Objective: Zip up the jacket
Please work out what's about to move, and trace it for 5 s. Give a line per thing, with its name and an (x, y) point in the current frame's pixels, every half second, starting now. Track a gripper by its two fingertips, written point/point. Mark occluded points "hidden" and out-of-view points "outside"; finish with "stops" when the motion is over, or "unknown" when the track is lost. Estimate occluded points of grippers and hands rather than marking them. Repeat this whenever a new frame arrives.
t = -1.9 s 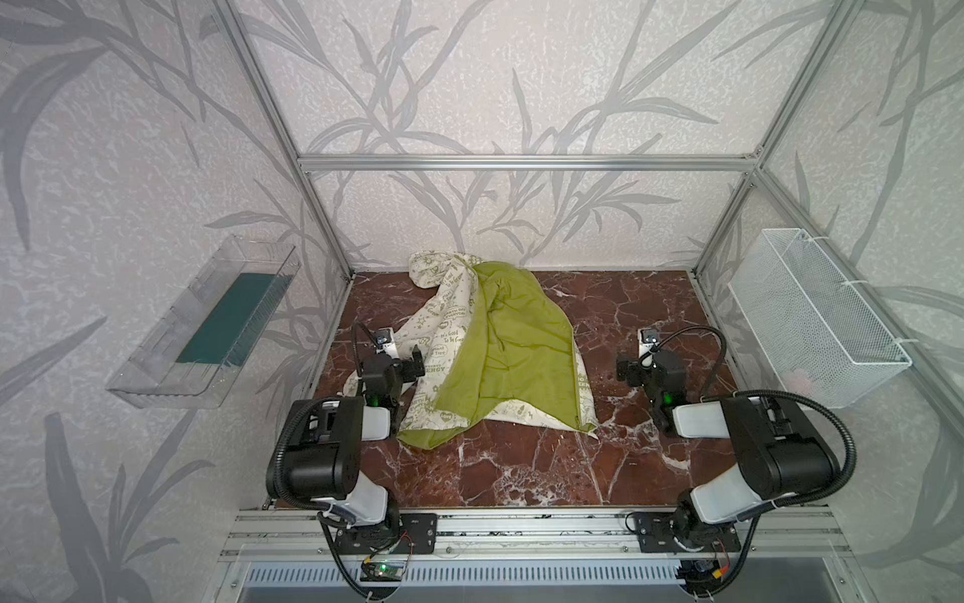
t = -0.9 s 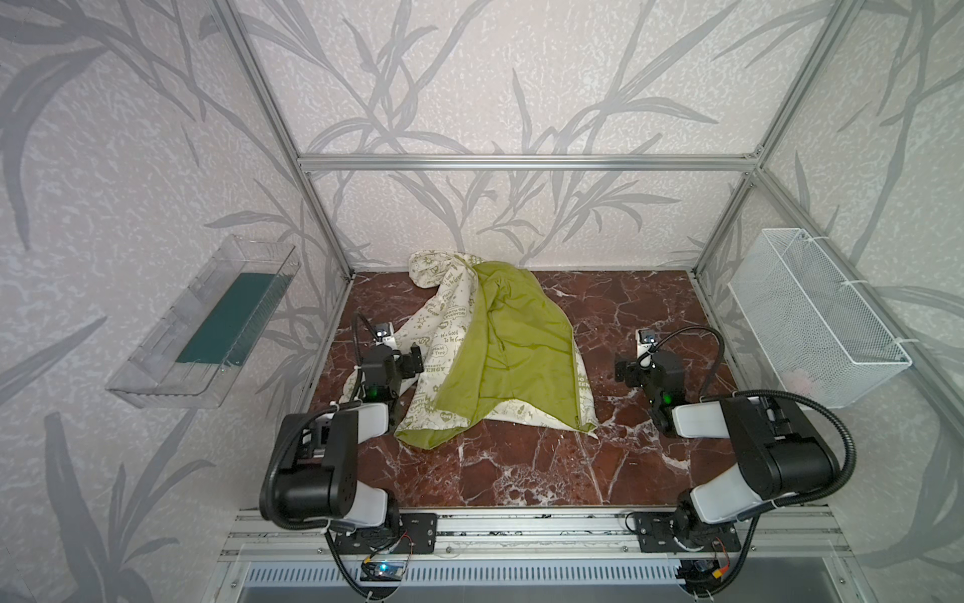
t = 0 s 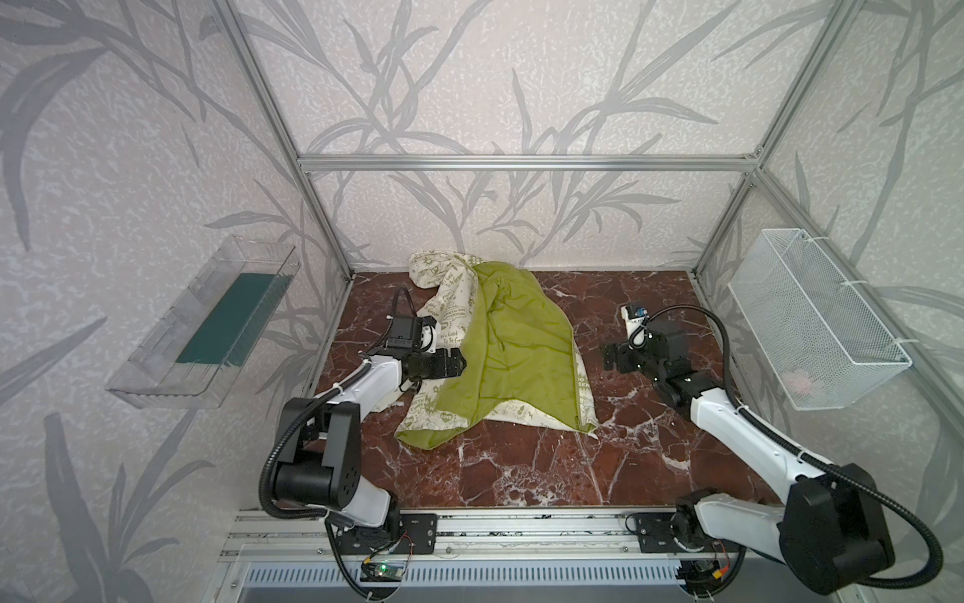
robot's left gripper: (435, 368)/(465, 364) (451, 376)/(480, 373) (454, 378)/(482, 375) (461, 377)/(484, 373) (481, 370)/(487, 370) (504, 375)/(520, 375) (493, 359)/(517, 360) (484, 344)/(509, 350) (492, 358)/(515, 361) (497, 368)/(508, 368) (528, 365)/(534, 364)
robot's right gripper: (599, 343)/(635, 335) (579, 370)/(612, 362) (563, 374)/(595, 366) (560, 374)/(593, 366) (555, 374)/(588, 367) (556, 376)/(588, 369) (558, 376)/(591, 370) stops

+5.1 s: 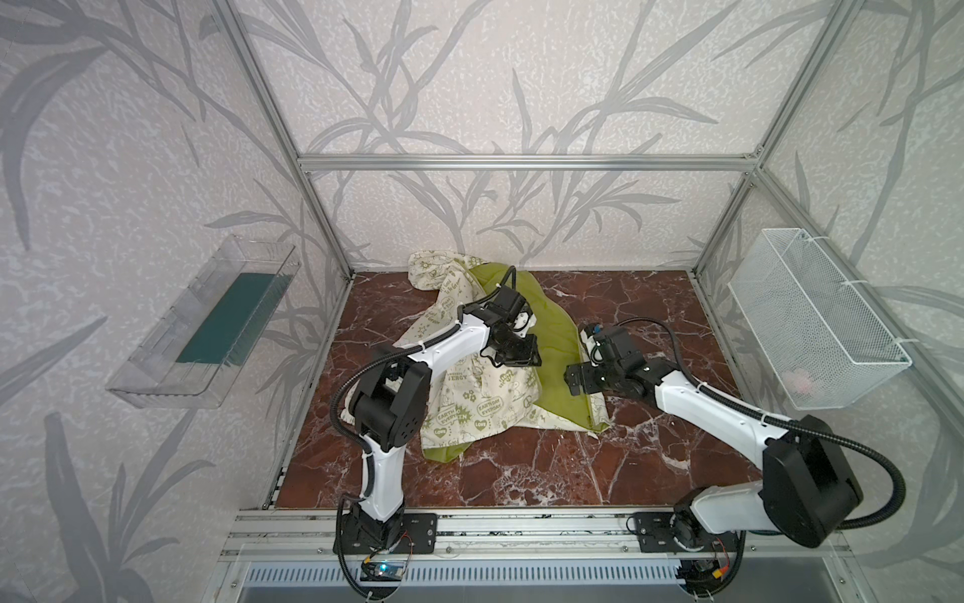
robot's left gripper: (533, 365)/(542, 365) (535, 362)/(551, 361) (495, 372)/(512, 367) (485, 388)/(502, 383) (482, 388)/(499, 384) (482, 388)/(499, 384) (483, 385)/(502, 380) (493, 384)/(517, 370) (487, 398)/(506, 378) (488, 397)/(503, 375) (473, 388)/(481, 367)
robot's right gripper: (565, 378)/(599, 371) (559, 393)/(589, 387) (532, 395)/(555, 394) (520, 385)/(542, 384) (514, 387)/(532, 386) (523, 394)/(529, 395) (530, 397)/(531, 397) (516, 386)/(516, 386) (483, 375)/(483, 375) (469, 369)/(469, 369) (479, 372)/(479, 373)

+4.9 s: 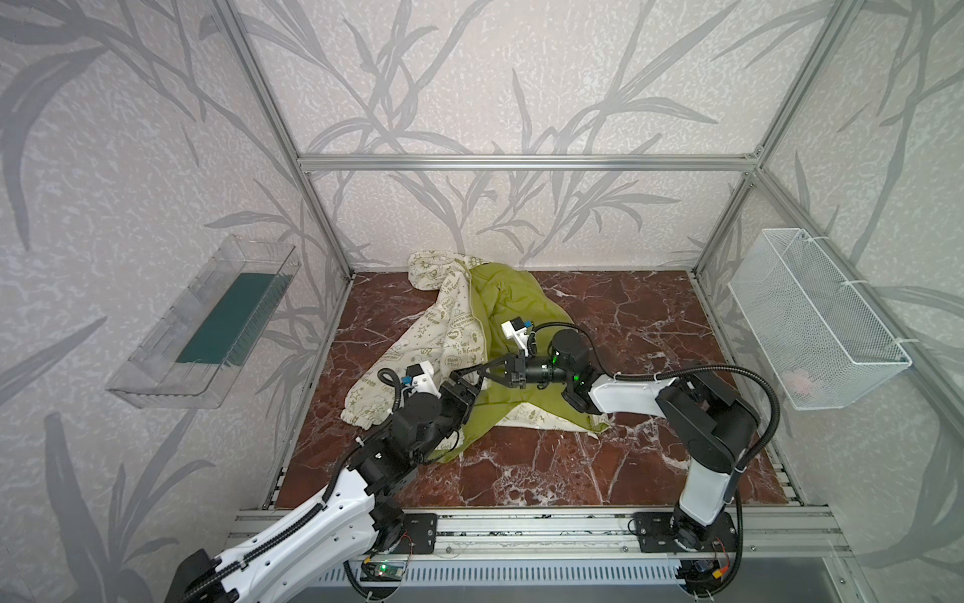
robot's left gripper: (475, 387)/(483, 367) (476, 376)/(476, 375) (474, 377)/(475, 377) (474, 377)/(475, 377) (478, 369)/(478, 368) stops
robot's right gripper: (477, 372)/(477, 373) (483, 372)/(484, 372) (488, 377)/(488, 377) (484, 370)/(484, 370) (480, 367)/(480, 368) (479, 368)/(479, 368) (476, 364)/(476, 365) (475, 359)/(477, 364) (535, 362)/(546, 366) (592, 414)/(608, 412) (590, 422)/(605, 420)

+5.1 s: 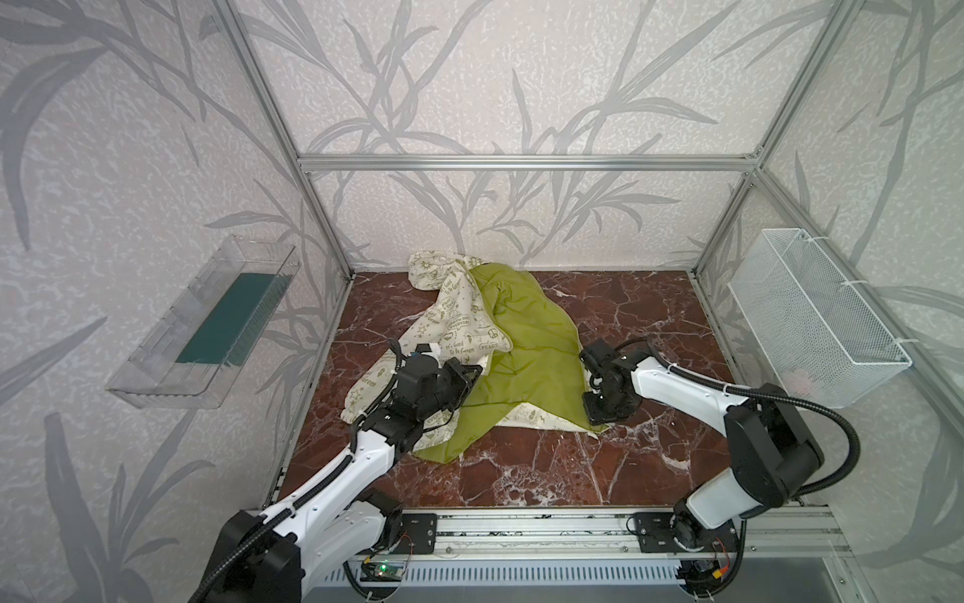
cream patterned jacket with green lining: (477, 359) (477, 359) (479, 357) (478, 353) (468, 350) (456, 345) (452, 347) stops
robot's left gripper: (480, 369)/(480, 368) (479, 368)/(479, 368) (486, 353)/(486, 353) (489, 313)/(489, 313) (470, 315)/(470, 315) (469, 305)/(469, 305) (453, 294)/(454, 294) (448, 303)/(448, 303) stops
robot's right gripper: (589, 423)/(604, 421) (591, 422)/(593, 422) (583, 408)/(584, 408) (575, 380)/(576, 380) (541, 361)/(542, 360) (510, 342)/(511, 341) (506, 329)/(507, 328) (495, 335)/(495, 334) (481, 328)/(482, 327) (477, 326)/(478, 325) (473, 325)/(474, 323)

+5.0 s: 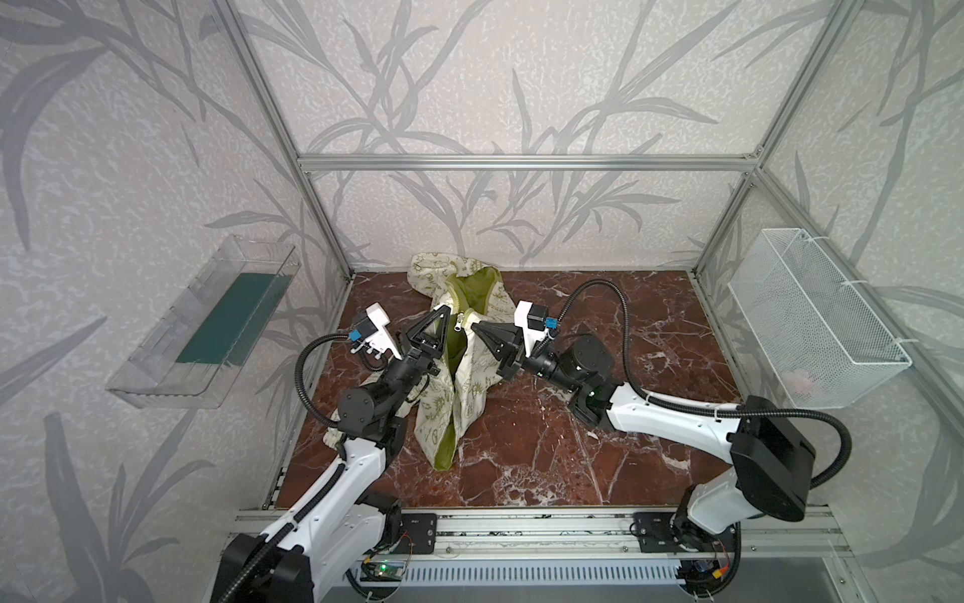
cream patterned jacket with green lining: (449, 351) (449, 351) (449, 351) (448, 351) (447, 349) (447, 348) (447, 348) (448, 348) (454, 355) (466, 367) (480, 372)
robot's left gripper: (448, 307)/(448, 308) (449, 308)/(449, 309) (448, 310)/(448, 310) (447, 310)/(447, 310) (446, 309)/(446, 309) (444, 308)/(445, 309) (444, 309)/(444, 309) (447, 312)/(448, 312) (492, 312)/(493, 313) (560, 327)/(560, 327) (578, 341)/(578, 341)
robot's right gripper: (473, 325)/(474, 323) (471, 324)/(472, 322) (471, 323)/(472, 322) (472, 321)/(473, 319) (469, 316)/(470, 315) (467, 310)/(468, 309) (467, 308)/(468, 307) (463, 298)/(464, 297) (513, 321)/(514, 320) (578, 340)/(579, 339) (599, 354)/(601, 353)

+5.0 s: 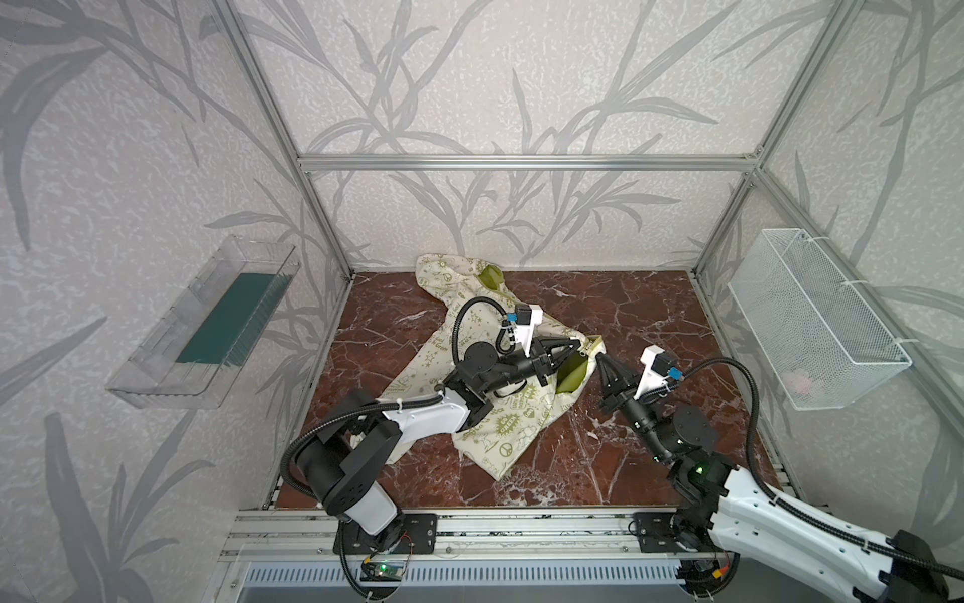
robot's left gripper: (578, 341)/(578, 341) (572, 341)/(572, 342) (571, 341)/(571, 342) (569, 341)/(569, 341) (567, 341)/(568, 341) (567, 341)/(567, 341) (567, 341)/(567, 341) (567, 342)/(567, 342) (557, 344)/(557, 345) (533, 347)/(533, 347) (524, 352)/(524, 352)
robot's right gripper: (599, 354)/(601, 353) (603, 368)/(614, 363) (576, 379)/(593, 359) (570, 365)/(587, 347) (570, 356)/(586, 340) (571, 351)/(578, 344) (573, 350)/(578, 346) (577, 346)/(578, 345) (567, 340)/(568, 339) (553, 342)/(554, 341) (546, 346)/(547, 345)

